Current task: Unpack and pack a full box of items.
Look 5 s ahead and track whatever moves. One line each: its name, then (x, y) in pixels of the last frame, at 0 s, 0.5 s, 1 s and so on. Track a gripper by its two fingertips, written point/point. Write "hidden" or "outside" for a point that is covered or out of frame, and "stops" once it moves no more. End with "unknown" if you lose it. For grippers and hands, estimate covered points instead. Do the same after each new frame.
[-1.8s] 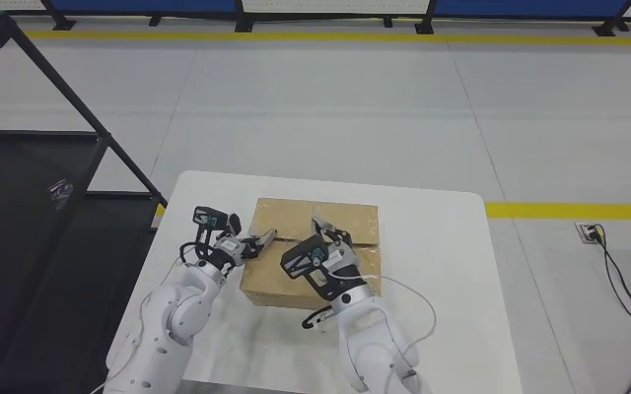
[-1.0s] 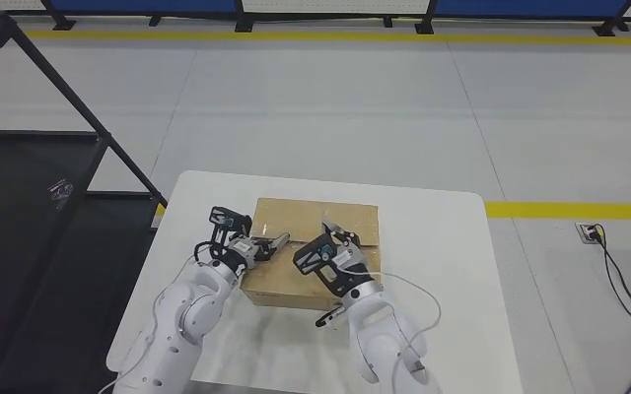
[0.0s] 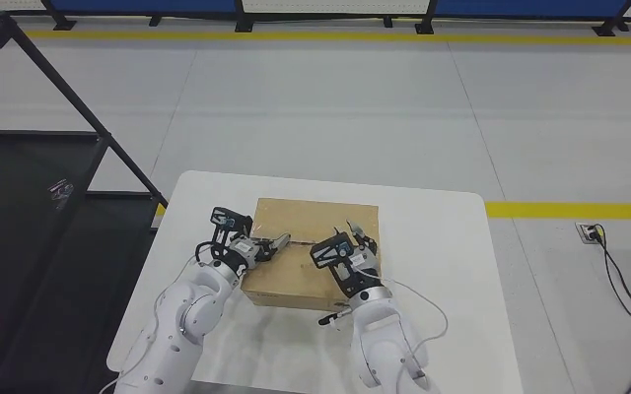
robot's right gripper: (330, 230)/(352, 220) (333, 239)/(381, 226) (339, 242)/(404, 235) (351, 239)/(417, 242) (341, 247)/(407, 235) (337, 260)/(398, 238) (344, 270)/(390, 244) (341, 275)/(380, 244) (361, 250)/(384, 240) (350, 258)/(377, 247) (334, 267)/(387, 246)

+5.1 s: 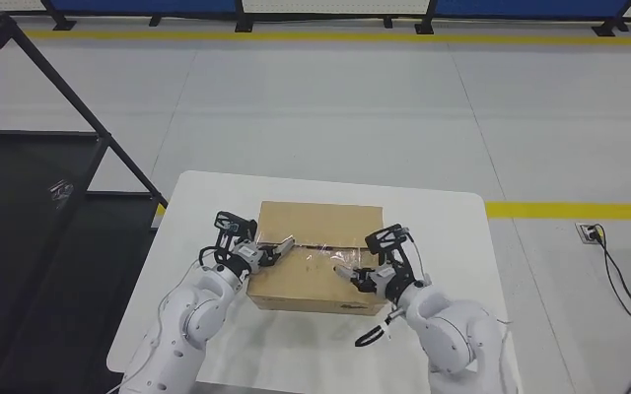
robot's left gripper: (250, 224)/(294, 242) (250, 223)/(293, 241) (249, 223)/(293, 241) (249, 223)/(293, 241) (247, 220)/(291, 238) (216, 222)/(260, 234) (217, 225)/(261, 236) (196, 225)/(239, 230) (198, 224)/(241, 230) (202, 223)/(246, 230) (191, 224)/(234, 228)
robot's right gripper: (332, 271)/(381, 249) (340, 262)/(371, 253) (335, 261)/(368, 252) (350, 252)/(351, 252) (354, 252)/(354, 252) (351, 241)/(351, 241) (319, 243)/(319, 243) (304, 239)/(307, 241) (313, 242)/(313, 242) (328, 250)/(328, 250) (301, 241)/(301, 241)

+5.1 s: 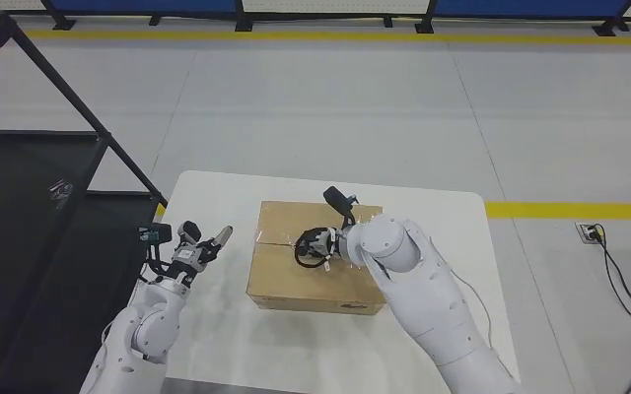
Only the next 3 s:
robot's left gripper: (189, 225)/(231, 228) (182, 226)/(224, 229) (169, 227)/(210, 227) stops
robot's right gripper: (296, 242)/(296, 242) (272, 239)/(272, 240) (254, 238)/(254, 238) (258, 246)/(258, 246) (276, 250)/(276, 251) (316, 248)/(316, 248) (338, 247)/(338, 248)

